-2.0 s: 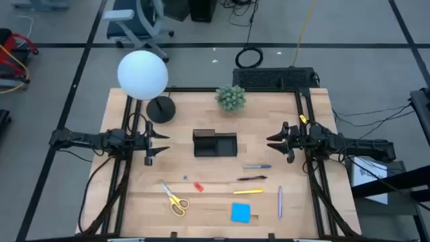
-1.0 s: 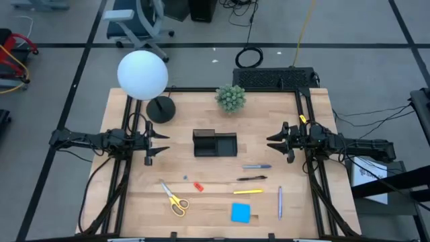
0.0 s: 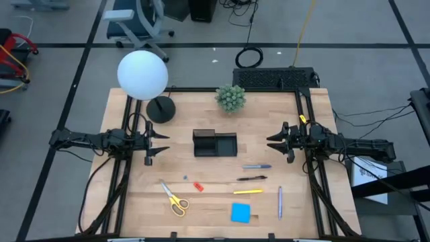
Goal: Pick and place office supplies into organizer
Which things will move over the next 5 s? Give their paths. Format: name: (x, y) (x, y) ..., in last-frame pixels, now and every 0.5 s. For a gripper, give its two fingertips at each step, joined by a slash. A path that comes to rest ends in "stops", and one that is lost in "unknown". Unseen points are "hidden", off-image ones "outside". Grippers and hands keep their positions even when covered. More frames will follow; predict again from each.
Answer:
robot's left gripper: (170, 139)/(169, 147) (170, 139)/(169, 147) (169, 138)/(170, 147) (169, 138)/(170, 147) (168, 137)/(168, 145) (161, 130)/(159, 138) (158, 123)/(156, 132) (162, 121)/(161, 130) stops
robot's right gripper: (266, 146)/(266, 141) (266, 146)/(266, 141) (267, 145)/(266, 140) (269, 141)/(268, 136) (273, 137)/(271, 133) (281, 133)/(279, 128) (281, 132)/(279, 126) (272, 128)/(271, 121) (263, 131)/(263, 124) (263, 138)/(263, 132) (264, 152)/(264, 146)

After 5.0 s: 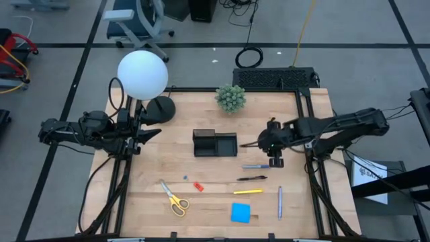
blue capped pen: (257, 166) (257, 166) (257, 166) (257, 166) (257, 166) (257, 166) (257, 166) (256, 165) (257, 163) (256, 160) (249, 153)
robot's right gripper: (264, 152)/(264, 146) (264, 162)/(263, 156) (262, 166)/(261, 160) (260, 169)/(259, 164) (259, 170)/(259, 165) (261, 170)/(261, 165) (264, 169)/(264, 165) (264, 168)/(264, 167) (266, 167)/(265, 166) (258, 167)/(258, 166) (249, 155)/(248, 154)

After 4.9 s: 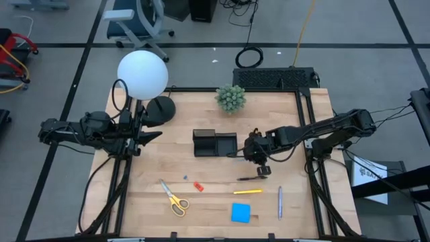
blue capped pen: (252, 157) (239, 140) (231, 129) (222, 123) (214, 123) (212, 123) (211, 124) (212, 129) (211, 134) stops
robot's right gripper: (250, 160)/(250, 158) (243, 139)/(243, 137) (236, 122)/(236, 121) (225, 118)/(224, 117) (217, 118)/(216, 118) (211, 122)/(210, 123) (213, 118)/(212, 118) (216, 125)/(215, 126) (216, 126)/(214, 127) (214, 125)/(210, 126) (218, 117)/(215, 116)

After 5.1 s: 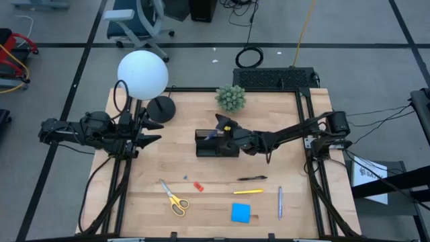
robot's right gripper: (219, 115)/(217, 114) (226, 121)/(226, 117) (230, 138)/(232, 133) (235, 154)/(235, 148) (240, 163)/(241, 157) (254, 165)/(254, 159) (252, 178)/(251, 173) (247, 181)/(246, 176) (246, 181)/(246, 176) stops

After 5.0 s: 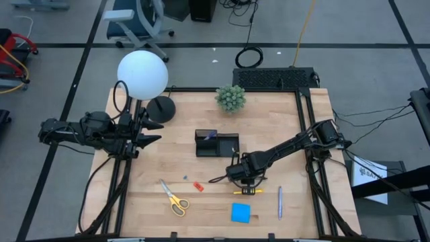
black pen: (252, 178) (252, 177) (248, 175) (241, 176) (234, 177) (222, 169) (210, 158) (205, 150) (200, 143) stops
robot's left gripper: (164, 127)/(162, 136) (164, 127)/(162, 136) (164, 127)/(162, 136) (165, 128)/(163, 137) (165, 128)/(163, 137) (164, 127)/(161, 135) (168, 127)/(166, 134) (180, 137)/(179, 146) (187, 137)/(186, 146) (195, 138)/(194, 147) (201, 138)/(200, 147)
robot's right gripper: (245, 178)/(245, 175) (245, 177)/(245, 176) (241, 174)/(241, 173) (238, 176)/(238, 175) (226, 179)/(226, 178) (216, 171)/(216, 170) (208, 159)/(208, 158) (203, 147)/(203, 145) (202, 142)/(202, 140) stops

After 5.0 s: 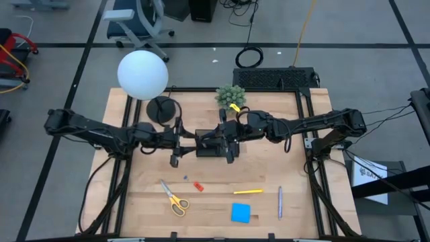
robot's left gripper: (201, 138)/(200, 147) (203, 136)/(203, 146) (203, 136)/(203, 146) (204, 138)/(203, 146) (203, 142)/(203, 144) (203, 144)/(202, 145) (202, 144)/(202, 145) (202, 148)/(202, 148) (201, 154)/(200, 155) stops
robot's right gripper: (201, 139)/(201, 138) (201, 139)/(201, 137) (200, 138)/(200, 136) (197, 138)/(197, 137) (197, 138)/(197, 136) (201, 138)/(200, 133) (209, 144)/(208, 137) (211, 144)/(210, 140) (204, 142)/(203, 142) (205, 148)/(203, 148) (202, 150)/(201, 150)

